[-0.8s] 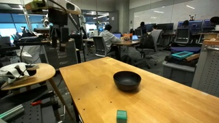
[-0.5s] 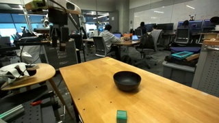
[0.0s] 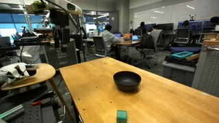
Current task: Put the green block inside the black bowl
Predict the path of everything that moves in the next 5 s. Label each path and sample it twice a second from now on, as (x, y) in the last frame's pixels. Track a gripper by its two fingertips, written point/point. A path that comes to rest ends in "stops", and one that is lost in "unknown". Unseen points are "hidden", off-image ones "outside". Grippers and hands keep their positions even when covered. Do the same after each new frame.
green block: (121, 117) (121, 117) (121, 117) (121, 117) (121, 117) (121, 117) (121, 117) (122, 116) (127, 109) (131, 93) (127, 73)
gripper: (64, 52)/(58, 49) (78, 60)/(76, 55) (88, 69)/(89, 62) (98, 86)/(99, 76) (109, 102)/(110, 88) (116, 115)/(117, 98) outside/(120, 106) outside/(122, 115) outside/(126, 115) (133, 99)/(130, 93) (130, 73)/(127, 70)

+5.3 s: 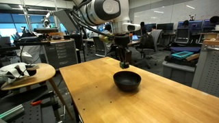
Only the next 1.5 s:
green block: (124, 65) (125, 72) (128, 79) (129, 82)
gripper: (126, 68)/(123, 66) (127, 74)/(124, 72) (132, 81)/(126, 78) (133, 78)/(125, 73)

